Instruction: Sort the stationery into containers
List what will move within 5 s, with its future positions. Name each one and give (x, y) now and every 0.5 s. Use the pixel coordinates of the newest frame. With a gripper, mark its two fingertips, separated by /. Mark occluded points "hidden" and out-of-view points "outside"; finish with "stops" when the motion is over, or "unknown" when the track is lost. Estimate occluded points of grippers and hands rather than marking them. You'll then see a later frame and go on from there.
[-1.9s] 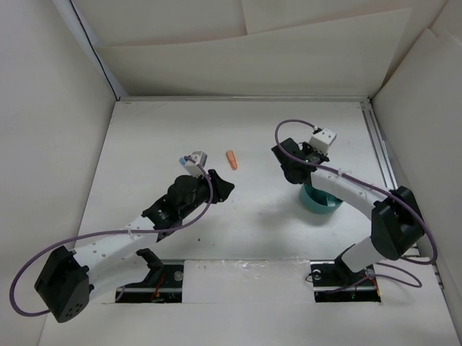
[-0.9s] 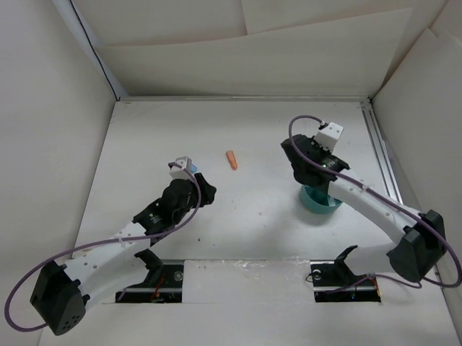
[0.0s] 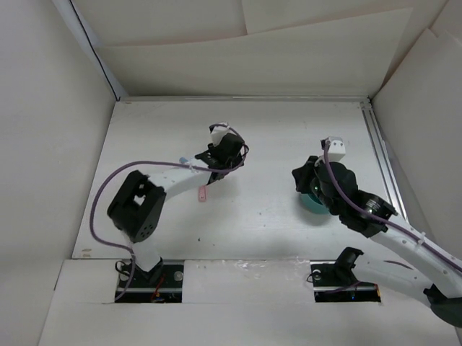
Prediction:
orange mini highlighter: hidden (232, 160) (232, 160) (230, 163) (254, 170) (296, 183) (307, 177) (298, 175) stops
left gripper: (233, 159)/(241, 163) (227, 157)/(238, 158) (228, 159)/(235, 158) (226, 161)/(233, 160) (251, 167)/(258, 167) (295, 177)/(302, 178) (306, 174)/(312, 176) (300, 166)/(303, 169) (297, 163)/(299, 166) stops
right gripper: (293, 174)/(294, 169) (302, 179)/(303, 175) (301, 183)/(302, 179) (300, 185)/(301, 181) (303, 177)/(305, 173) (329, 154)/(331, 150) (342, 154)/(344, 150) (312, 179)/(314, 175) (294, 190)/(297, 186) stops

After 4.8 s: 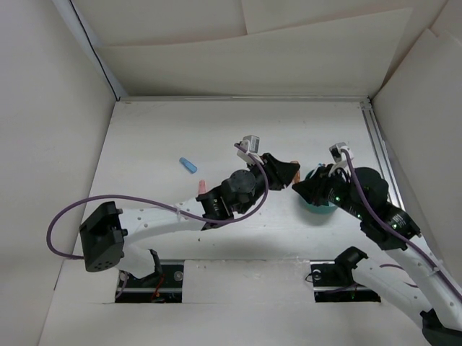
orange mini highlighter: (296, 176) (299, 176) (300, 177) (298, 179) (295, 181) (294, 180) (287, 175) (282, 176) (295, 185) (309, 187) hidden
left gripper: (298, 164)/(300, 167) (292, 164)/(295, 168) (291, 164)/(294, 169) (295, 166)/(299, 171) (299, 168)/(301, 172) (297, 166)/(299, 170) (289, 162)/(292, 165) (284, 164)/(286, 167) (295, 173)/(300, 175) (308, 180)/(315, 181) (311, 186)/(317, 186)
right gripper: (292, 187)/(295, 183) (295, 187)/(298, 184) (297, 188)/(300, 185) (295, 191)/(297, 187) (293, 192)/(296, 188) (292, 192)/(296, 188) (297, 188)/(302, 183) (316, 178)/(320, 173) (328, 171)/(331, 167) (338, 170)/(341, 166) (339, 172)/(341, 168)

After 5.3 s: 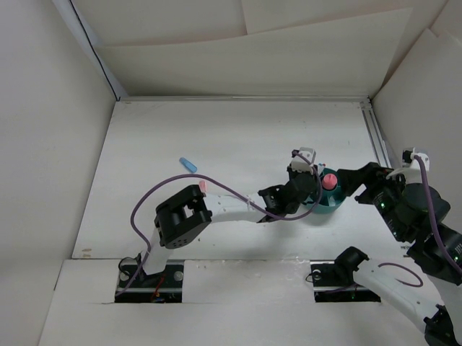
pink mini highlighter: (202, 190) (202, 190) (202, 190) hidden (202, 190) (202, 190) (202, 190) (204, 189) (206, 187) (236, 174) (276, 174)
left gripper: (311, 187)/(318, 187) (312, 187)/(320, 188) (278, 174)/(286, 175) (227, 179)/(236, 181) (205, 182)/(214, 184) (197, 184)/(208, 184) (198, 187)/(206, 186) (200, 186)/(207, 185) (202, 183)/(209, 182) (233, 163)/(239, 163) (274, 161)/(280, 161)
right gripper: (337, 173)/(339, 169) (337, 173)/(339, 169) (333, 175)/(336, 171) (315, 180)/(318, 176) (306, 183)/(309, 179) (303, 184)/(306, 180) (301, 183)/(304, 178) (301, 182)/(303, 178) (301, 182)/(303, 177) (317, 168)/(319, 164) (338, 158)/(340, 155)

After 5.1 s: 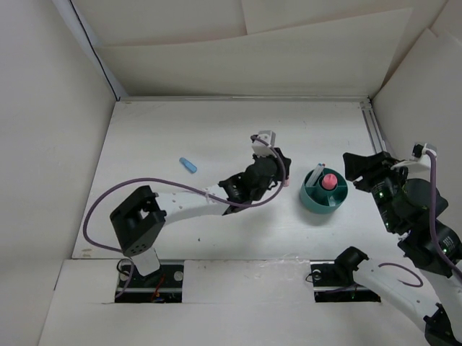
pink mini highlighter: (286, 175) hidden hidden hidden hidden hidden hidden hidden (313, 197) (313, 197) hidden
left gripper: (284, 161)/(290, 161) (302, 168)/(308, 168) (311, 178)/(317, 180) (309, 181)/(316, 183) (310, 185)/(316, 187) (309, 185)/(316, 187) (306, 183)/(315, 185) (269, 168)/(278, 170) (199, 153)/(208, 154) (180, 158)/(190, 155) (180, 163)/(190, 156)
right gripper: (343, 156)/(345, 153) (349, 158)/(352, 154) (351, 159)/(354, 155) (350, 159)/(353, 155) (349, 160)/(352, 156) (349, 161)/(352, 157) (348, 161)/(351, 157) (336, 166)/(338, 162) (311, 174)/(313, 170) (293, 177)/(295, 173) (289, 180)/(291, 176)

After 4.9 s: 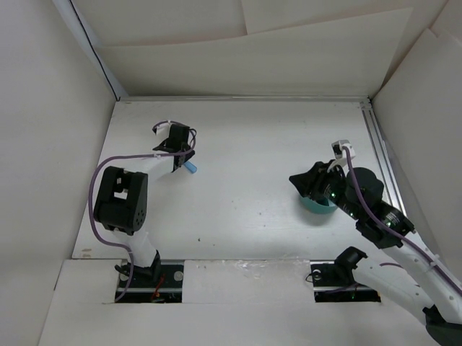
blue mini highlighter: (188, 165) (188, 165) (188, 165) (188, 165) (223, 170) (272, 175) (289, 220) (280, 250) stops
left gripper: (180, 163)/(191, 156) (178, 163)/(188, 156) (181, 164)/(189, 159) (183, 164)/(188, 160) (218, 165)/(223, 162) (267, 167)/(273, 165) (277, 181)/(282, 182) (254, 197)/(259, 199) (233, 189)/(235, 192) (224, 198)/(226, 201) (224, 200)/(225, 204)
right gripper: (289, 180)/(291, 176) (288, 180)/(290, 175) (287, 180)/(289, 176) (286, 181)/(288, 177) (308, 170)/(310, 167) (338, 155)/(341, 152) (331, 165)/(334, 160) (304, 188)/(308, 183) (269, 228)/(284, 224) (272, 245)/(286, 242) (273, 243)/(284, 241)

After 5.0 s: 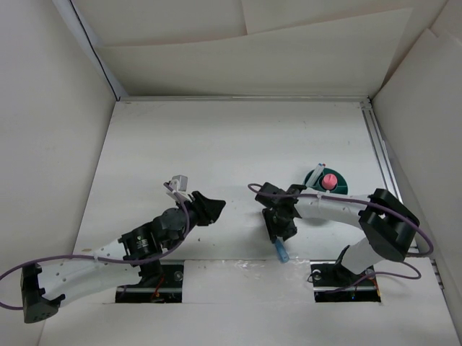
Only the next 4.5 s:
blue mini highlighter: (280, 250) (280, 249) (279, 237) (300, 177) hidden hidden hidden hidden hidden hidden
left gripper: (224, 200)/(225, 204) (226, 202)/(227, 205) (226, 201)/(227, 204) (233, 204)/(233, 207) (238, 205)/(238, 208) (241, 206)/(242, 209) (242, 206)/(242, 209) (242, 206)/(242, 210) (241, 207)/(242, 210) (233, 204)/(234, 208)
right gripper: (273, 243)/(284, 241) (274, 241)/(281, 239) (273, 228)/(280, 226) (301, 168)/(306, 172) (319, 176)/(325, 178) (311, 185)/(317, 187) (310, 187)/(316, 188) (308, 189)/(315, 189) (305, 190)/(314, 189) (290, 192)/(304, 196)

